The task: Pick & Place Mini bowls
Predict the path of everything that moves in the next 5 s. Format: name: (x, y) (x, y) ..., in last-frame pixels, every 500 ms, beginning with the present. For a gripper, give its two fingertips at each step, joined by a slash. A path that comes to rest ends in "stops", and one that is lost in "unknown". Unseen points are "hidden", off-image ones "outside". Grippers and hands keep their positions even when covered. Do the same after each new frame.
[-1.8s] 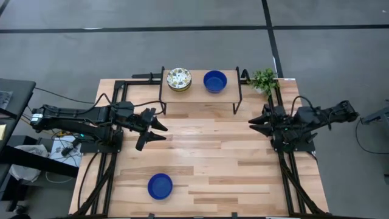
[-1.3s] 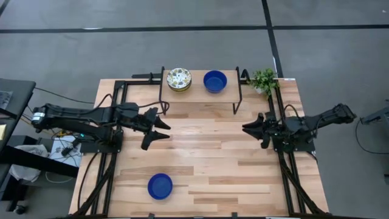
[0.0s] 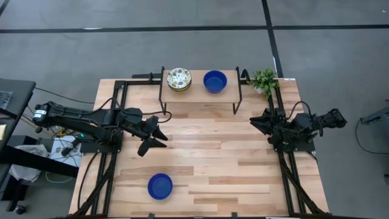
robot's left gripper: (168, 141)/(167, 147) (165, 155)/(163, 161) (156, 184)/(155, 190) (151, 202)/(152, 208) (156, 202)/(156, 207) (158, 199)/(158, 205) (158, 199)/(158, 204) (157, 209)/(158, 214) (152, 203)/(153, 209) (154, 201)/(153, 208) (155, 200)/(153, 207)

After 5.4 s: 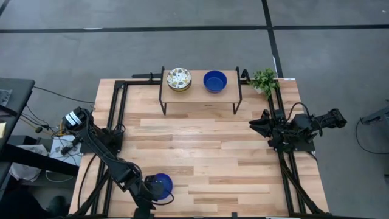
blue bowl: (160, 186) (160, 186) (160, 186) (160, 185) (160, 184) (160, 183) (160, 182) (160, 181) (158, 176) (157, 170) (162, 169)
robot's left gripper: (157, 203)/(155, 210) (158, 202)/(156, 209) (158, 200)/(156, 207) (159, 195)/(157, 202) (157, 191)/(156, 198) (158, 191)/(157, 198) (158, 194)/(158, 194) (158, 195)/(158, 195) (155, 190)/(155, 190) (153, 181)/(153, 181) (158, 184)/(158, 185)
robot's right gripper: (250, 126)/(249, 123) (250, 126)/(249, 123) (250, 126)/(249, 123) (250, 126)/(249, 123) (250, 126)/(249, 123) (250, 126)/(249, 123) (250, 125)/(249, 123) (250, 125)/(249, 123) (254, 121)/(252, 118) (250, 130)/(247, 127) (247, 134)/(244, 131)

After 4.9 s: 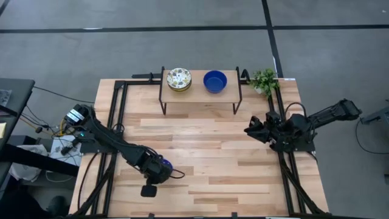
blue bowl: (160, 170) (169, 168) (177, 165) (182, 160) (180, 156) (180, 157) (180, 157) (180, 155) (181, 153) (182, 150) (182, 148)
robot's left gripper: (158, 182)/(158, 182) (163, 177)/(163, 178) (175, 178)/(175, 179) (180, 175)/(180, 175) (177, 168)/(177, 168) (177, 168)/(177, 168) (176, 169)/(176, 169) (176, 169)/(176, 169) (178, 165)/(178, 165) (179, 163)/(179, 163) (180, 161)/(180, 161)
robot's right gripper: (247, 134)/(245, 131) (245, 134)/(243, 132) (229, 145)/(228, 142) (217, 147)/(217, 144) (204, 142)/(204, 139) (200, 151)/(200, 149) (199, 152)/(199, 150) (196, 145)/(197, 141) (195, 145)/(196, 141) (190, 143)/(191, 140) (191, 142)/(192, 139)

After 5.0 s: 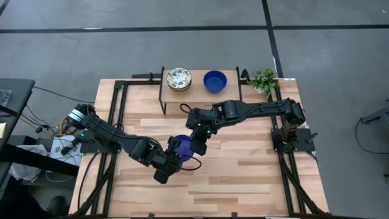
blue bowl: (182, 148) (183, 150) (183, 150) (183, 151) (188, 153) (196, 155) (204, 146) (208, 119) (211, 89) (214, 74) (215, 74)
robot's left gripper: (180, 161)/(180, 161) (181, 162)/(181, 162) (182, 162)/(182, 162) (182, 162)/(182, 162) (184, 163)/(183, 165) (185, 159)/(182, 167) (176, 151)/(174, 160) (165, 147)/(164, 155) (156, 139)/(154, 148) (155, 138)/(153, 147) (156, 135)/(154, 143)
robot's right gripper: (191, 142)/(192, 139) (191, 145)/(192, 142) (192, 145)/(193, 144) (193, 145)/(193, 145) (194, 145)/(194, 145) (199, 144)/(199, 144) (206, 136)/(206, 136) (214, 109)/(214, 109) (218, 80)/(218, 80) (220, 67)/(220, 67) (223, 67)/(223, 67)

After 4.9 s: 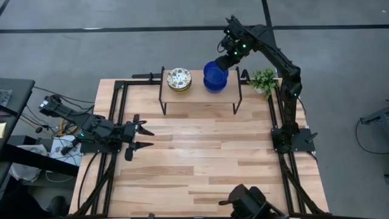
blue bowl: (216, 73) (212, 80) (212, 81) stops
robot's right gripper: (223, 66)/(223, 66) (219, 72)/(219, 72) (219, 73)/(219, 73) (217, 73)/(218, 73) (217, 74)/(220, 72) (227, 69)/(229, 66) (238, 70)/(240, 67) (243, 102)/(244, 99) (253, 114)/(254, 110) (263, 113)/(263, 110) (257, 117)/(257, 114)

